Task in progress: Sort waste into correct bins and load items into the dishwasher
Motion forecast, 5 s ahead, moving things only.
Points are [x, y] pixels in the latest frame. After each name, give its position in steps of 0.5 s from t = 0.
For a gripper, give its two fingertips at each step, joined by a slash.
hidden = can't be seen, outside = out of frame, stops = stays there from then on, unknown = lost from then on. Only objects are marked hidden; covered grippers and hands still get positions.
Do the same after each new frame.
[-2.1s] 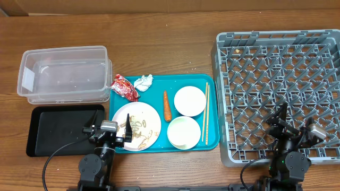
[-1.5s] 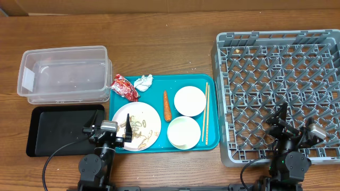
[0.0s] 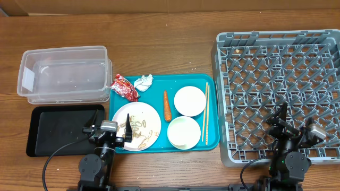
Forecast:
white cup: [181, 134] [181, 134] [181, 134] [181, 134] [181, 134] [181, 134] [181, 134] [181, 134] [180, 134] [179, 128] [180, 101]
robot's left gripper: [98, 111]/[127, 115] [104, 106]/[133, 114] [97, 93]/[132, 107] [111, 59]/[142, 75] [132, 62]/[156, 73] [138, 79]/[161, 85] [170, 112]/[182, 119] [170, 120]/[176, 123] [166, 112]/[177, 118] [171, 127]/[172, 127] [171, 95]/[171, 95]
robot's right gripper: [283, 104]/[308, 118] [266, 101]/[290, 109] [260, 102]/[286, 98] [263, 75]/[285, 88] [240, 90]/[259, 97] [211, 102]/[235, 104] [241, 90]/[266, 104] [241, 91]/[266, 105] [241, 91]/[267, 105] [241, 91]/[267, 105] [237, 89]/[261, 101]

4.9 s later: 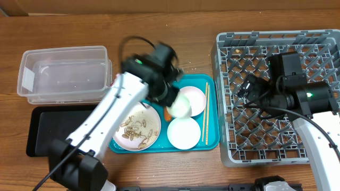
white cup: [179, 105] [183, 84] [188, 77] [227, 81] [265, 101] [261, 106] [248, 111] [242, 113] stops
robot's left gripper: [170, 106]/[170, 106] [170, 76]/[170, 76] [179, 74]/[179, 74] [169, 67]/[169, 69] [158, 62]/[158, 62] [157, 63]/[159, 63] [156, 63]/[159, 64] [163, 73]/[172, 76] [162, 84]/[181, 91] [169, 90]/[180, 93] [177, 99]/[177, 99]
robot's right gripper: [241, 91]/[266, 105] [206, 80]/[219, 79] [190, 90]/[195, 80] [208, 90]/[220, 84] [262, 108]/[279, 119] [255, 109]/[272, 120] [241, 111]/[259, 120] [233, 107]/[255, 116] [253, 80]/[279, 94] [256, 83]/[283, 99] [256, 84]/[283, 100]

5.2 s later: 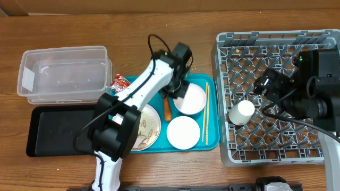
pink bowl: [190, 99] [197, 76] [208, 81] [222, 88] [228, 78] [257, 74] [271, 72] [279, 70] [287, 68] [278, 67] [268, 66]
robot's left gripper: [177, 97]/[177, 97] [185, 74]/[185, 74] [193, 74]/[193, 74] [208, 81]/[208, 81] [210, 71]/[213, 72] [175, 45]/[208, 55] [81, 25]/[125, 22] [85, 25]/[129, 21] stops
robot's right gripper: [255, 85]/[283, 100] [240, 85]/[267, 92] [233, 85]/[252, 90] [233, 83]/[247, 90] [239, 86]/[243, 88] [275, 85]/[275, 85] [321, 77]/[322, 77] [307, 72]/[308, 72] [292, 74]/[294, 74] [280, 70]/[283, 70] [265, 68]/[269, 68]

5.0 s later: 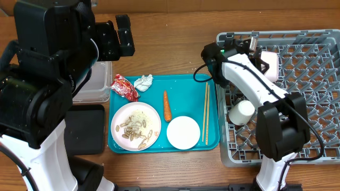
pink bowl: [268, 66] [258, 66] hidden [256, 67] [256, 67] [256, 67] hidden hidden [256, 67] stops
white bowl: [184, 133] [184, 133] [184, 133] [184, 133] [184, 133] [181, 129] [180, 128] [180, 128] [180, 128] [183, 120] [191, 100]
robot's left gripper: [85, 25]/[129, 22] [85, 25]/[129, 22] [101, 33]/[142, 32] [144, 71]/[166, 75] [171, 115]/[180, 120] [175, 119]/[180, 122] [172, 108]/[177, 111] [112, 59]/[129, 57] [85, 59]/[117, 48] stops
robot's right gripper: [265, 68]/[269, 68] [259, 70]/[270, 69] [234, 81]/[254, 84] [243, 77]/[263, 87] [247, 76]/[268, 89] [247, 77]/[268, 90] [242, 79]/[263, 90] [192, 121]/[210, 120] [194, 128]/[205, 126] [197, 128]/[199, 128] [203, 104]/[203, 104]

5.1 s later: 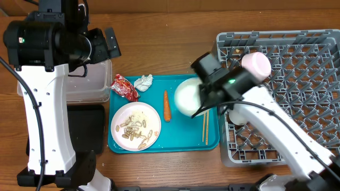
white bowl: [192, 97] [263, 69] [312, 54] [302, 56] [298, 58] [300, 59] [296, 60] [289, 60] [285, 61] [292, 62] [298, 63]
robot's right gripper: [216, 95]/[217, 95] [319, 71]/[319, 71] [316, 64]/[318, 65] [307, 68]/[308, 68] [303, 65]/[303, 65] [307, 62]/[307, 62] [308, 63]/[308, 63] [303, 65]/[303, 65] [289, 61]/[289, 61] [301, 60]/[302, 60] [302, 64]/[302, 64]

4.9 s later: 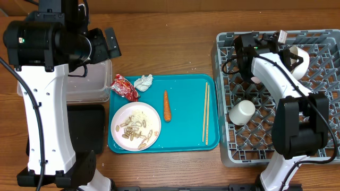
white bowl: [297, 63] [298, 64] [299, 66] [298, 67] [286, 68] [275, 69] stops
robot's right gripper: [302, 63]/[302, 63] [303, 65]/[303, 65] [305, 66]/[305, 66] [299, 66]/[299, 66] [264, 76]/[277, 71] [229, 66]/[250, 66] [195, 109]/[207, 109] [195, 107]/[204, 108] [199, 110]/[207, 112] [204, 112]/[204, 112] [199, 98]/[199, 98]

